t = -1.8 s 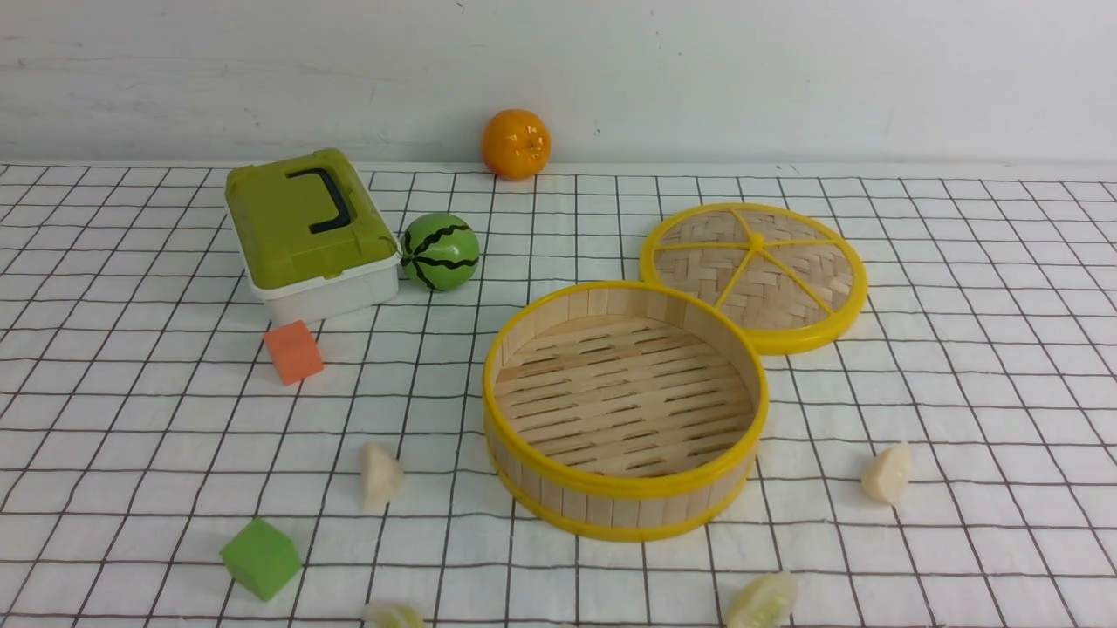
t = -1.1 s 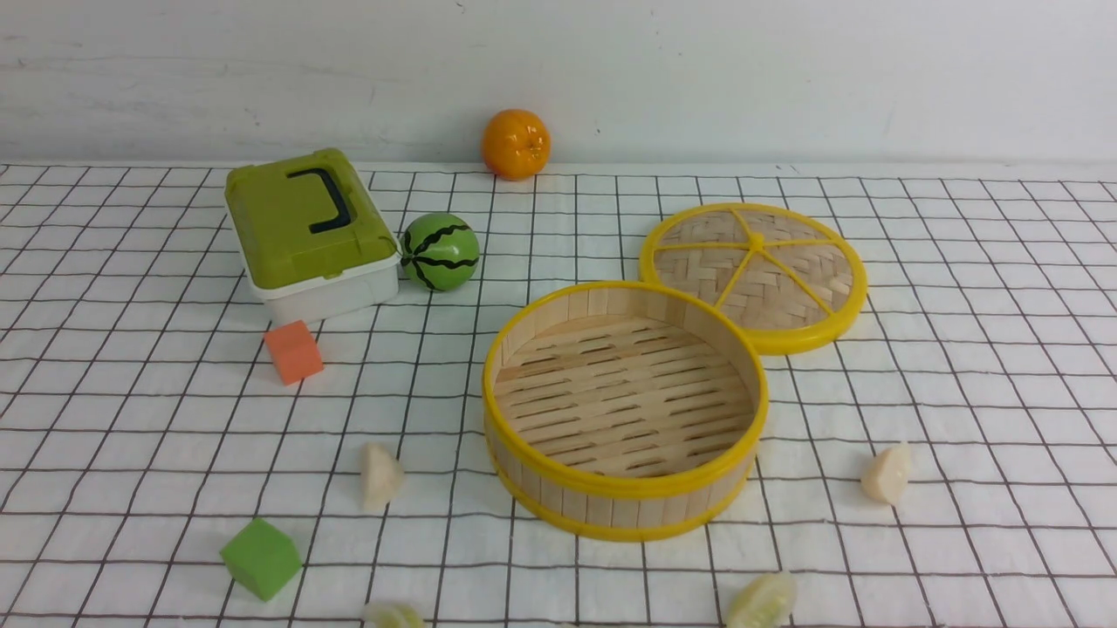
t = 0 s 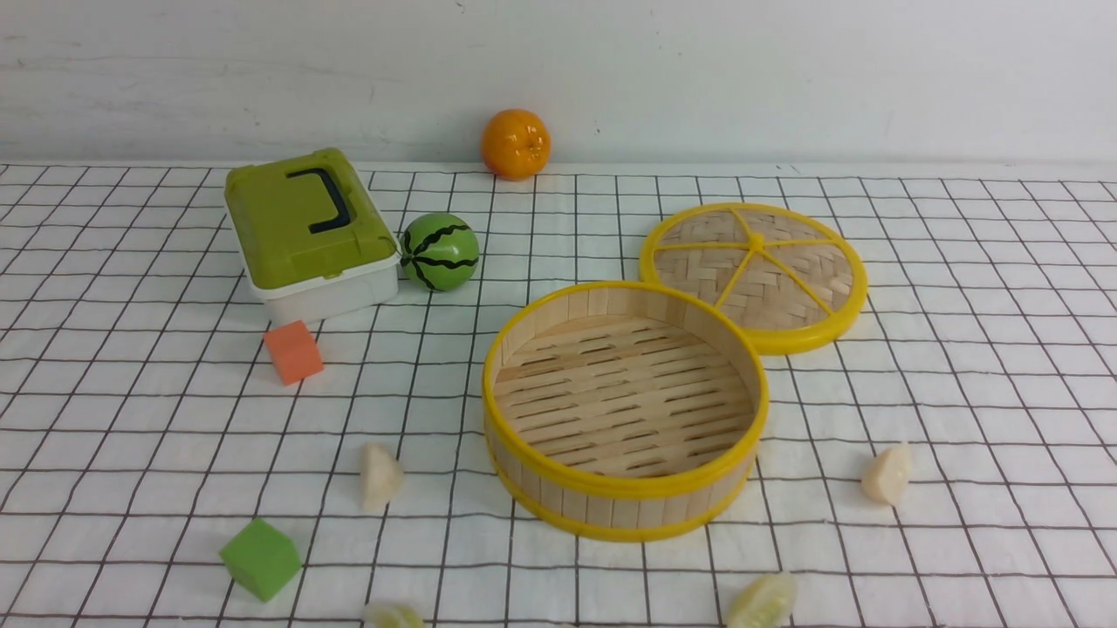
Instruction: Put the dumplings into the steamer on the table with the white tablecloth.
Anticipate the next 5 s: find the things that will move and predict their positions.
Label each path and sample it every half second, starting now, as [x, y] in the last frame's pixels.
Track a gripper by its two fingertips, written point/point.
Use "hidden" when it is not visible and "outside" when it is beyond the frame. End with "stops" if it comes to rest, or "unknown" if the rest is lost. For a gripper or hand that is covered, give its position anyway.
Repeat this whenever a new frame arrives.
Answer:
white dumpling: [379, 475] [379, 475] [379, 475] [379, 475] [379, 475] [379, 475] [394, 446] [527, 323] [654, 373] [653, 386] [654, 384]
robot's left gripper: outside outside/[38, 600] [2, 561]/[12, 543] [7, 507]/[7, 507] [239, 490]/[288, 495] [319, 478]/[400, 470] [355, 477]/[387, 475] [552, 297]/[588, 304] [642, 377]/[673, 380] [626, 333]/[687, 341] [435, 350]/[518, 368]
robot's right gripper: outside outside outside [1102, 473]/[1102, 473] [1016, 626]/[1018, 623] outside outside [1084, 615]/[1089, 610] outside outside outside

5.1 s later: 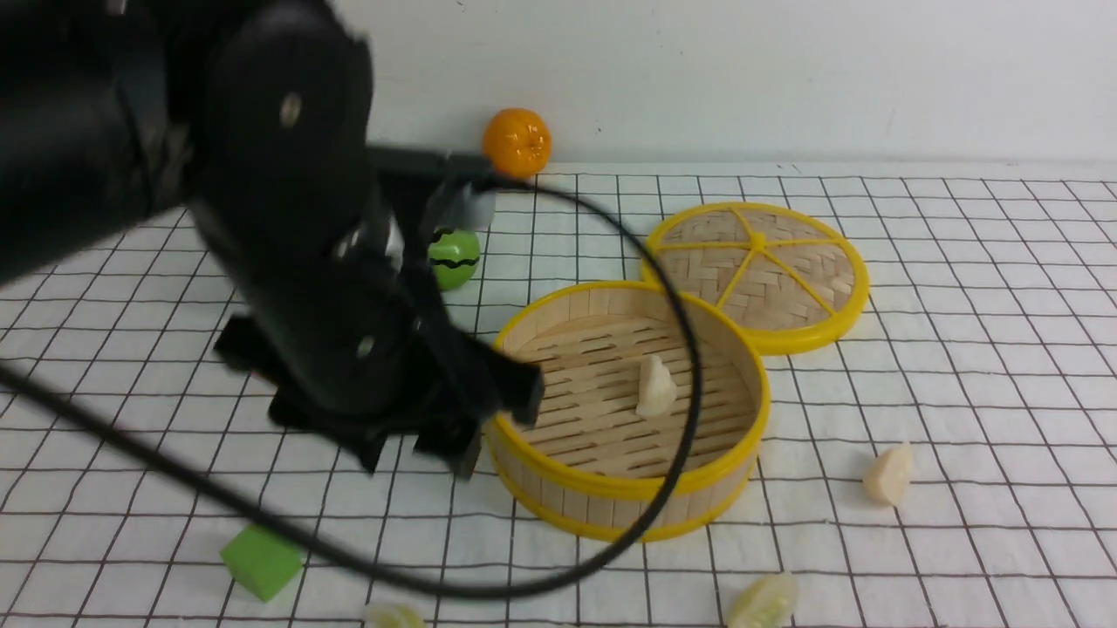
pale green dumpling: [396, 623] [431, 555] [466, 488] [501, 420] [585, 366] [590, 399] hidden hidden hidden hidden [590, 399]
robot's left gripper: [380, 446]/[464, 462] [369, 605]/[445, 591] outside/[419, 622] [503, 400]/[538, 404] [584, 351]/[612, 356] [568, 379]/[618, 388] [577, 410]/[645, 440] [528, 610]/outside [599, 611]/outside [609, 607]/outside [550, 312]/[579, 319]

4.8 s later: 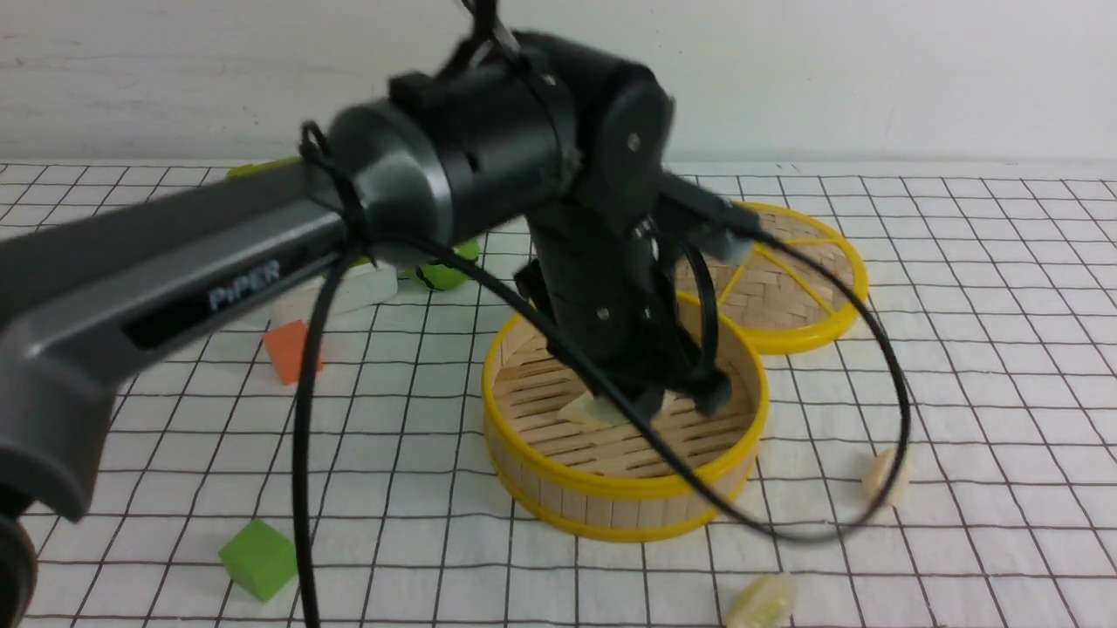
pale green dumpling: [616, 406] [568, 392] [529, 380] stops
pale green dumpling: [761, 604] [761, 604] [761, 604] [761, 604] [761, 604] [761, 588] [761, 568] [761, 548] [690, 481] [640, 434] [648, 434]
robot's left gripper: [615, 396]/[641, 414] [522, 358]/[548, 363] [517, 373]/[563, 382] [465, 175]/[515, 182] [255, 499]/[255, 499] outside outside outside [104, 624]/[104, 624] [104, 623]/[104, 624] outside
robot's right gripper: outside outside outside outside/[1085, 622] [868, 611]/[877, 599] [722, 602]/[806, 568] [713, 626]/[781, 606] [734, 579]/[777, 562] [650, 408]/[690, 389] [608, 451]/[649, 432] [764, 405]/[829, 379]

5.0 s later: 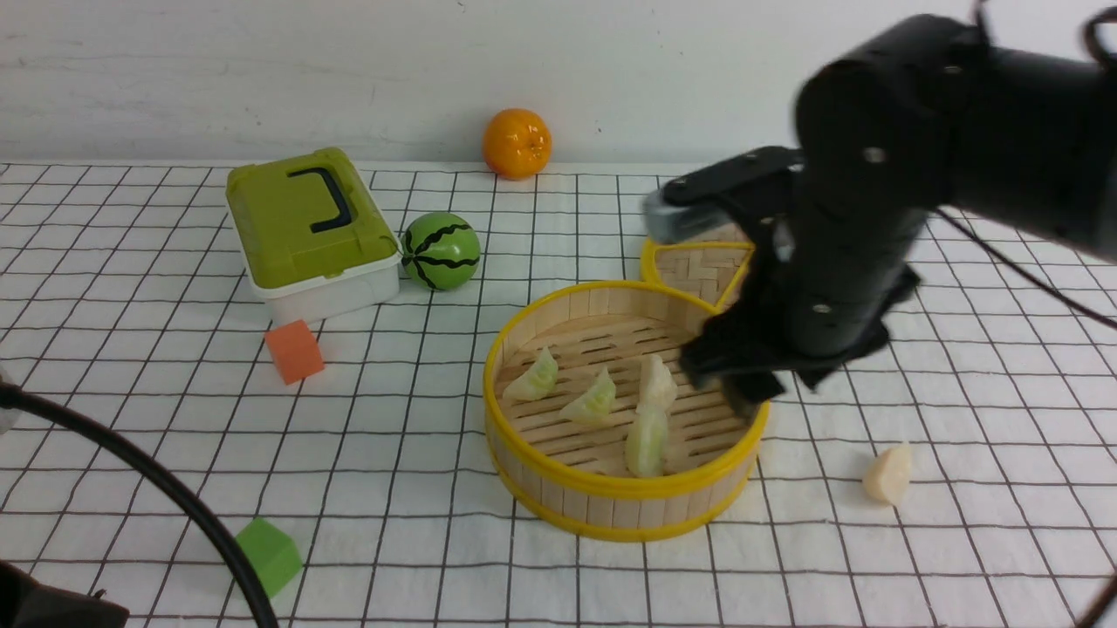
white dumpling: [887, 475] [887, 475] [858, 455] [773, 395] [700, 346] [699, 364] stops
robot's left gripper: outside [99, 621]/[104, 623] [94, 621]/[101, 623] [87, 613]/[97, 617] [87, 613]/[97, 617] [85, 617]/[96, 621] outside outside stops
robot's right gripper: [734, 403]/[797, 376] [878, 443]/[949, 450] [843, 472]/[903, 481] [808, 400]/[842, 395] [663, 350]/[693, 342] [672, 337]/[727, 325] [810, 201]/[826, 197] [1019, 296]/[1019, 296] [1059, 315]/[1060, 315] [1068, 361]/[1070, 360] outside

